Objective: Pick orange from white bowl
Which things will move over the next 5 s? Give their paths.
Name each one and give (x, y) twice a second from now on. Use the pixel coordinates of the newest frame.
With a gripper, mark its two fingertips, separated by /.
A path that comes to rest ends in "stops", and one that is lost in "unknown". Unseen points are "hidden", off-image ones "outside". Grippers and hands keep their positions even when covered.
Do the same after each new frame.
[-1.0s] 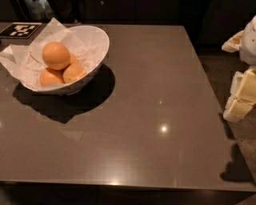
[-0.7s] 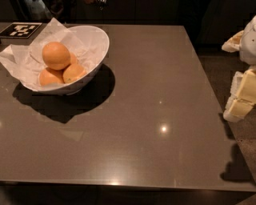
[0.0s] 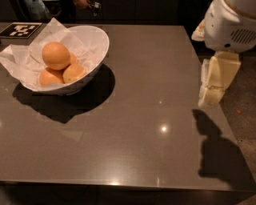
robot gripper: (205, 106)/(193, 38) (184, 95)/(172, 28) (163, 85)/(152, 20) (141, 74)/(134, 13) (120, 63)/(115, 6) (102, 61)/(99, 6) (84, 58)/(84, 6) (69, 56)/(69, 8) (58, 56)/(57, 13) (57, 56)/(57, 20) (54, 60)/(57, 26)

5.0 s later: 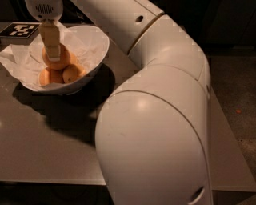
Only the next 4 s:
orange: (56, 56) (56, 56) (56, 56) (56, 56) (56, 55) (54, 55) (52, 53) (53, 48) (52, 46)
robot gripper: (54, 60)/(57, 26) (55, 63)/(58, 30) (56, 66)/(58, 34) (56, 69)/(59, 38) (55, 68)/(58, 42) (52, 67)/(56, 44) (50, 65)/(54, 43) (52, 62)/(54, 37) (53, 61)/(54, 34)

